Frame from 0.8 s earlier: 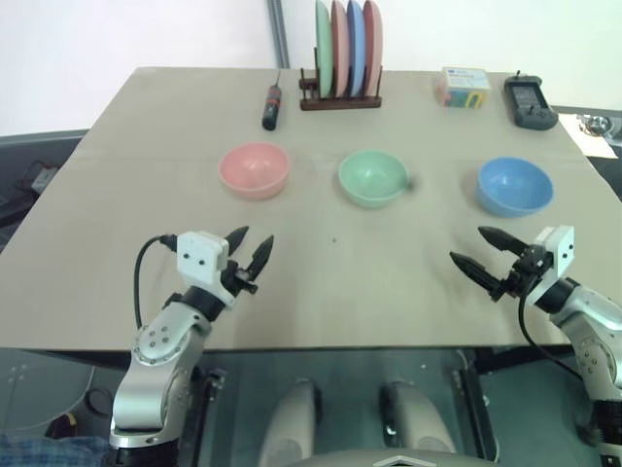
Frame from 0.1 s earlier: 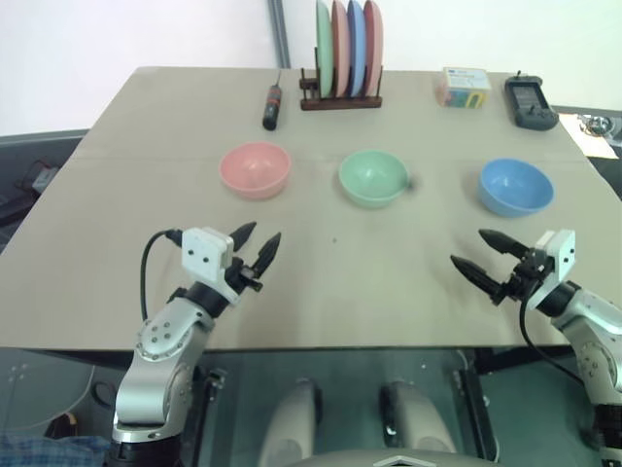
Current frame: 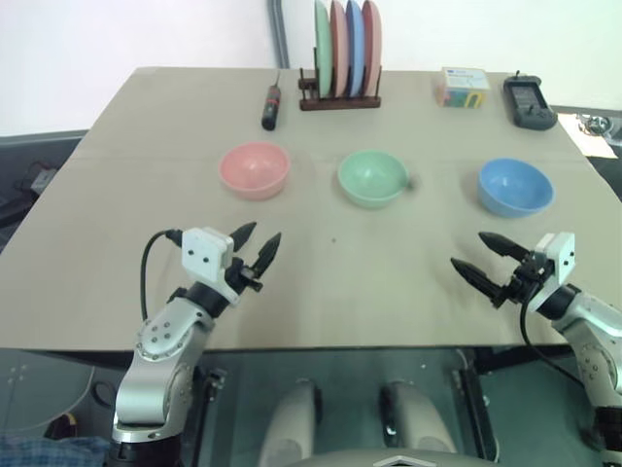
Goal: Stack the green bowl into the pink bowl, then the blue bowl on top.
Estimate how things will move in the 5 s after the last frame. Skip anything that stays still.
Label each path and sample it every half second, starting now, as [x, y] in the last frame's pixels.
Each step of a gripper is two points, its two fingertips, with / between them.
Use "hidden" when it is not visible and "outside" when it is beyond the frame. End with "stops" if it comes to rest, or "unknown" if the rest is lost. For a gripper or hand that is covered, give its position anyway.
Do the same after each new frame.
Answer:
pink bowl: [255, 170] [255, 170] [255, 170] [255, 170] [253, 169] [255, 168] [331, 206] [344, 235] [333, 239] stops
left gripper: [257, 222]/[281, 232] [240, 196]/[266, 203] [240, 174]/[266, 179] [254, 171]/[284, 177] [258, 176]/[285, 184] [269, 183]/[286, 190] [338, 233]/[348, 243] [346, 228]/[352, 274] [268, 197]/[296, 232] [206, 219]/[249, 242] [191, 224]/[239, 245]
right gripper: [478, 233]/[450, 258] [467, 221]/[441, 253] [461, 212]/[433, 247] [466, 213]/[437, 246] [469, 212]/[439, 245] [470, 212]/[440, 244] [470, 211]/[440, 244] [469, 209]/[439, 243] [452, 190]/[426, 230] [394, 182]/[387, 224] [376, 182]/[372, 212]

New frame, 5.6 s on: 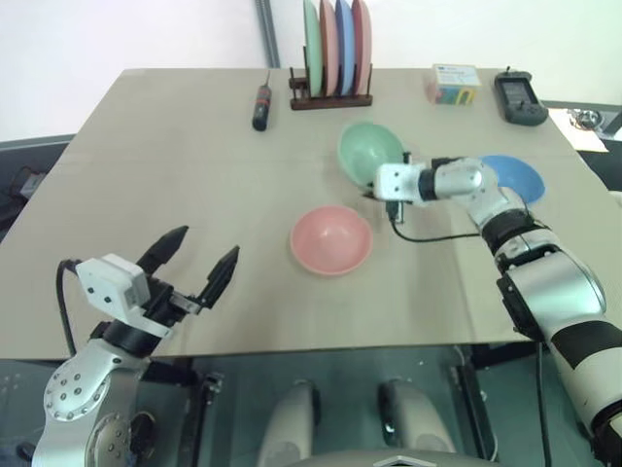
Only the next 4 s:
green bowl: [371, 156] [345, 196] [333, 230] stops
blue bowl: [508, 185] [508, 185] [508, 185] [508, 185] [520, 180] [521, 178] [508, 169] [432, 183] [348, 218]
left gripper: [189, 226]/[239, 245] [216, 209]/[257, 234] [237, 199]/[274, 229] [274, 186]/[306, 223] [282, 186]/[313, 224] [285, 186]/[316, 225] [284, 186]/[316, 224] [268, 191]/[301, 228] [244, 200]/[278, 235]
right gripper: [367, 184]/[362, 195] [340, 197]/[341, 221] [377, 171]/[370, 209] [456, 160]/[427, 185] [481, 168]/[448, 184] [491, 176]/[471, 188] [482, 178]/[468, 185] [414, 173]/[405, 198] [342, 172]/[336, 226]

